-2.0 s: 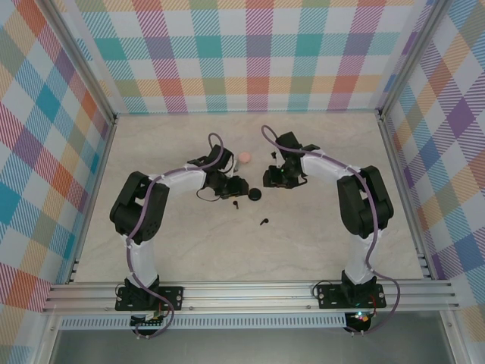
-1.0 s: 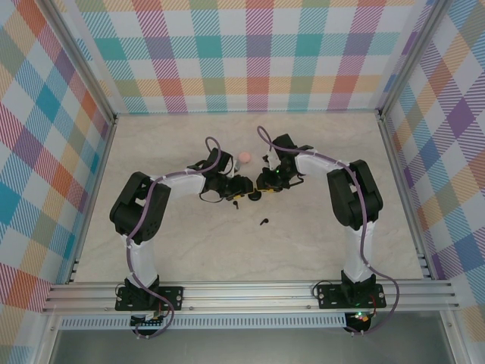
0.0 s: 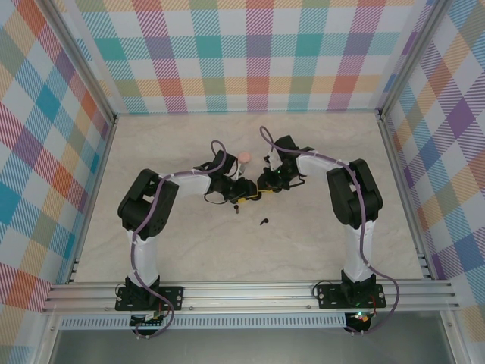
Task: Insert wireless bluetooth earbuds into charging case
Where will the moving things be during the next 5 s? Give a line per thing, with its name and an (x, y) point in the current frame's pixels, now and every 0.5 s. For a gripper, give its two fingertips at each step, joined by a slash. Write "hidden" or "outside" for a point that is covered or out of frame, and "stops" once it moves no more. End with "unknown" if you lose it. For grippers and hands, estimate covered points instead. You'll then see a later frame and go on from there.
black round charging case: (255, 194) (256, 193) (255, 190) (256, 181) (257, 172) (257, 167) (257, 168) (257, 170) (256, 169) (255, 162) (255, 159)
robot's left gripper: (249, 197)/(257, 195) (253, 196)/(259, 193) (255, 192)/(259, 191) (248, 184)/(252, 183) (252, 165)/(255, 166) (255, 166)/(257, 168) (256, 169)/(257, 171) (256, 171)/(258, 173) (256, 169)/(258, 173) (254, 163)/(258, 166) (256, 160)/(259, 163)
robot's right gripper: (259, 189)/(262, 190) (260, 188)/(263, 189) (262, 191)/(268, 192) (278, 175)/(286, 178) (275, 163)/(283, 163) (269, 163)/(274, 161) (262, 165)/(266, 161) (259, 169)/(261, 166) (259, 167)/(260, 165) (259, 159)/(260, 157) (259, 157)/(261, 155)

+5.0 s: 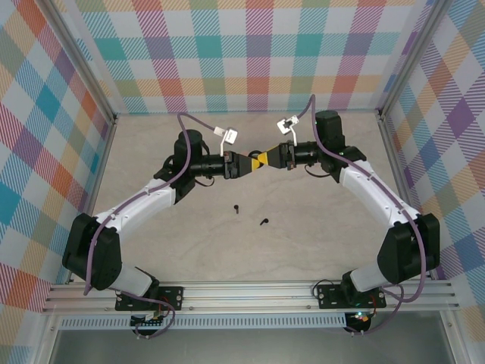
black round charging case: (255, 159) (258, 161) (257, 162) (256, 167) (255, 174) (255, 175) (255, 174) (248, 180) (240, 186) (237, 187) (235, 188)
robot's left gripper: (256, 160)/(259, 163) (259, 165)/(260, 166) (255, 161)/(257, 165) (255, 165)/(257, 170) (256, 173)/(257, 178) (255, 177)/(256, 182) (255, 177)/(255, 182) (250, 177)/(251, 181) (239, 188)/(241, 192) (234, 191)/(237, 195) (234, 190)/(236, 194)
robot's right gripper: (259, 157)/(261, 155) (261, 162)/(264, 160) (265, 166)/(272, 161) (265, 172)/(273, 165) (260, 171)/(269, 164) (261, 168)/(272, 160) (263, 164)/(275, 157) (276, 167)/(291, 163) (269, 211)/(279, 210) (263, 224)/(270, 224) (262, 221)/(269, 222)

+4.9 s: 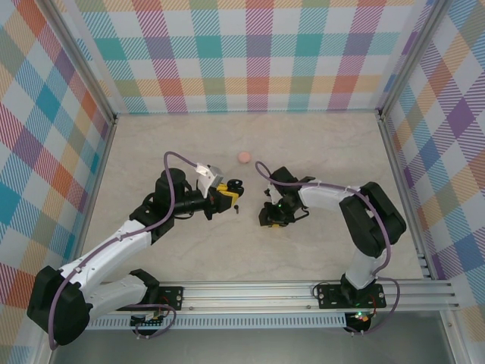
black earbud: hidden hidden (266, 217) (268, 212) (271, 206) (272, 203) (272, 203) (272, 203) (272, 203) (273, 203) hidden
robot's right gripper: (263, 223)/(270, 223) (260, 217)/(267, 217) (258, 218)/(266, 216) (263, 216)/(267, 215) (269, 203)/(273, 203) (265, 200)/(275, 199) (265, 200)/(275, 196) (267, 202)/(275, 198) (270, 200)/(276, 198) stops

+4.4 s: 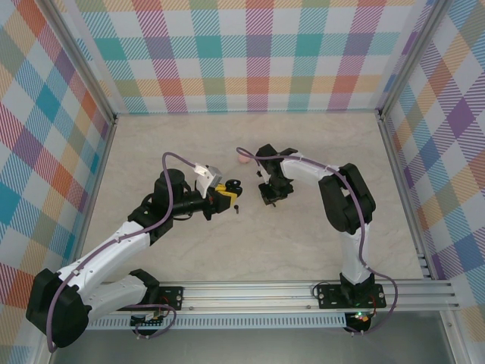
robot's left gripper: (232, 191)/(235, 194) (231, 189)/(234, 192) (230, 191)/(234, 193) (233, 190)/(236, 193) (236, 187)/(239, 191) (239, 188)/(242, 192) (240, 188)/(243, 192) (238, 187)/(241, 190) stops
robot's right gripper: (271, 200)/(276, 198) (271, 199)/(276, 198) (269, 191)/(274, 191) (264, 178)/(269, 177) (256, 171)/(261, 170) (247, 173)/(252, 171) (245, 173)/(250, 172) stops

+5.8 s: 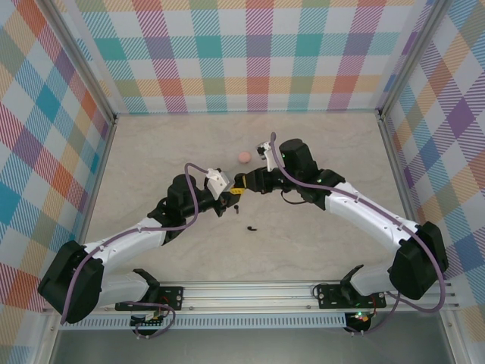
black round charging case: (240, 182) (233, 180) (221, 183) (214, 187) (211, 189) (211, 190) (211, 190) (211, 191) (213, 191) (220, 192) (230, 194)
black earbud: (252, 228) (255, 237) (255, 237) hidden hidden hidden (276, 218) (275, 218) (274, 218) (274, 218) hidden
robot's left gripper: (240, 183)/(243, 187) (233, 182)/(236, 185) (219, 185)/(223, 188) (213, 190)/(217, 193) (210, 192)/(214, 194) (210, 193)/(214, 196) (210, 194)/(214, 196) (210, 194)/(214, 196) (210, 194)/(214, 196) (219, 196)/(223, 198) (230, 196)/(233, 199)
robot's right gripper: (244, 177)/(249, 175) (259, 186)/(267, 184) (257, 217)/(265, 213) (252, 236)/(261, 228) (251, 239)/(260, 231) (261, 226)/(265, 223) (271, 215)/(280, 212) (269, 216)/(278, 213) (271, 215)/(276, 214) (273, 213)/(278, 212) (269, 203)/(274, 202)

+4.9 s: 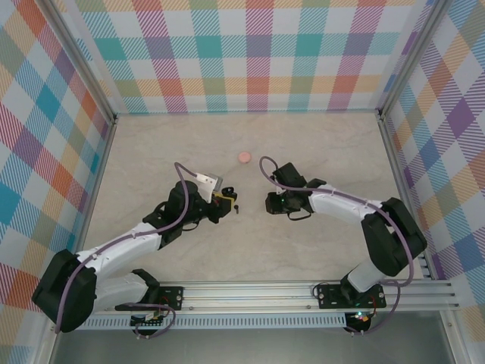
black round charging case: (229, 195) (236, 192) (242, 190) (245, 189) stops
robot's left gripper: (228, 197)/(232, 199) (237, 197)/(240, 199) (242, 192)/(245, 195) (247, 192)/(250, 195) (249, 190)/(252, 193) stops
robot's right gripper: (270, 204)/(275, 204) (264, 186)/(269, 185) (259, 179)/(263, 178) (252, 176)/(257, 175) (249, 177)/(253, 175) (249, 178)/(253, 176) (249, 178)/(253, 176) (249, 177)/(253, 175) (250, 177)/(254, 175) (249, 177)/(254, 175) (248, 182)/(257, 178)

